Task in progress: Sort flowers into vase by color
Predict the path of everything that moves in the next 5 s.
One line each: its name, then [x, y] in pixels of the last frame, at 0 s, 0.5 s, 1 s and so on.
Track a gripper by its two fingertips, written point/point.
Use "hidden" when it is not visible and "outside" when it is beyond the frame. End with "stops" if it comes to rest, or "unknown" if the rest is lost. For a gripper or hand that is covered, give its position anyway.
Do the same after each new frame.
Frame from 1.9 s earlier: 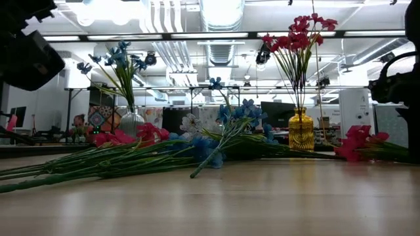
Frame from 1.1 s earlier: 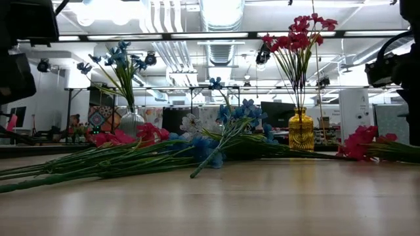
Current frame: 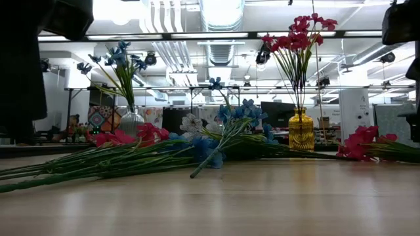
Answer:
large blue flower bunch: [135, 164] [135, 157] [135, 159] [135, 159] [136, 160] [170, 127] [181, 98] [125, 149] [124, 148] [124, 146] [131, 118]
pink flower bunch with long leaves: [95, 152] [98, 144] [95, 151] [95, 151] [96, 151] [99, 154] [100, 150] [95, 158] [94, 157] [94, 156] [97, 149]
robot's left gripper: [25, 140]/[35, 124] [64, 195]/[82, 196] [70, 182]/[81, 185] [82, 168]/[93, 176] [89, 179]/[91, 181] [92, 99]/[93, 99] outside [105, 26]/[105, 22] [19, 133]/outside outside [19, 79]/[19, 79]

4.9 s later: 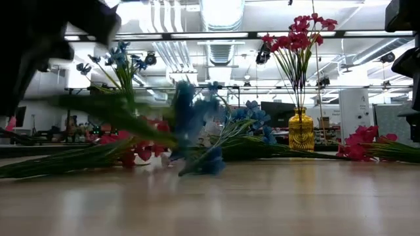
large blue flower bunch: [131, 118] hidden hidden hidden [168, 0] [166, 0] [168, 0] [182, 0] [209, 0] [238, 0] [236, 0]
small blue flower bunch: [228, 131] [251, 136] [261, 139] stops
pink flower bunch with long leaves: [97, 152] [98, 134] [128, 156] stops
robot's left gripper: [1, 116]/[0, 116] outside outside outside outside [177, 4]/[177, 4] [177, 10]/[177, 10] outside outside outside outside
robot's right gripper: outside outside [408, 81]/[382, 91] outside outside outside outside outside outside outside outside

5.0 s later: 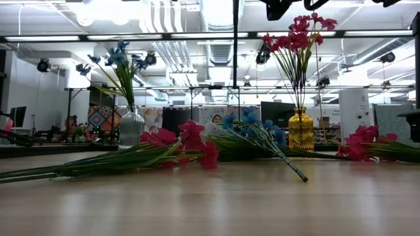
large blue flower bunch: [236, 0] [236, 0] [212, 1] [166, 6] [143, 19] [136, 34] [136, 46] [135, 52] [135, 58] [135, 63] [134, 69]
robot's left gripper: outside outside outside outside [142, 21]/[142, 21] [139, 33]/[139, 33] [139, 40]/[139, 40] [137, 47]/[137, 47] [136, 53]/[136, 53] [135, 59]/[135, 59] [133, 65]/[133, 65]

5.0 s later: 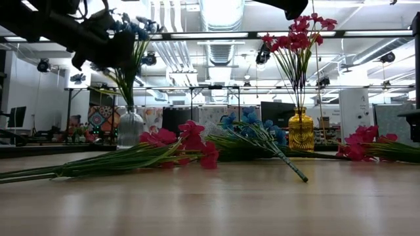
robot's left gripper: [133, 65]/[133, 65] [131, 72]/[131, 72] [130, 73]/[135, 73] [127, 75]/[139, 73] [128, 76]/[139, 74] [124, 71]/[133, 68] [108, 67]/[118, 58] [96, 69]/[104, 55] [77, 81]/[82, 64] [73, 108]/[79, 96] [70, 114]/[75, 103]
robot's right gripper: outside outside outside outside outside outside outside/[245, 4] [282, 53]/[280, 68] [384, 102]/[384, 106] outside outside

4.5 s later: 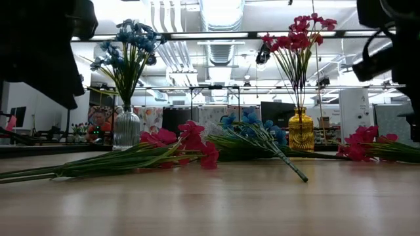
pink flower bunch: [387, 147] [388, 139] [388, 131] [388, 123] [318, 47] [327, 16] [329, 23] [318, 29] [311, 40] [307, 50] [307, 67]
robot's left gripper: [73, 108]/[79, 96] [70, 114]/[75, 103] [70, 114]/[75, 103] [74, 112]/[80, 101] [82, 108]/[89, 98] [83, 107]/[89, 98] [85, 106]/[91, 97] stops
robot's right gripper: outside outside outside outside [312, 53]/[312, 54] [321, 15]/[321, 15] [319, 22]/[320, 22] [308, 28]/[308, 28] [303, 32]/[304, 32] [300, 39]/[303, 39] [302, 48]/[313, 49]

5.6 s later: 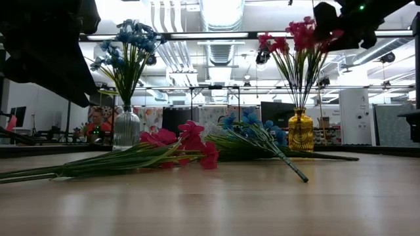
robot's left gripper: [87, 105]/[93, 95] [87, 105]/[94, 95] [87, 105]/[94, 94] [88, 105]/[94, 94] [94, 100]/[100, 86] [110, 86]/[115, 67] [148, 59]/[156, 32] [218, 81]/[244, 55] [248, 128]/[280, 120] [250, 145]/[282, 142] [255, 153]/[273, 152]
robot's right gripper: [306, 45]/[322, 50] [316, 56]/[333, 62] [322, 65]/[339, 72] [329, 75]/[345, 82] [350, 108]/[365, 117] [341, 113]/[350, 125] [346, 113]/[353, 127] [395, 113]/[397, 132] [409, 120]/[407, 136] [412, 125]/[408, 138] [411, 125]/[405, 137]

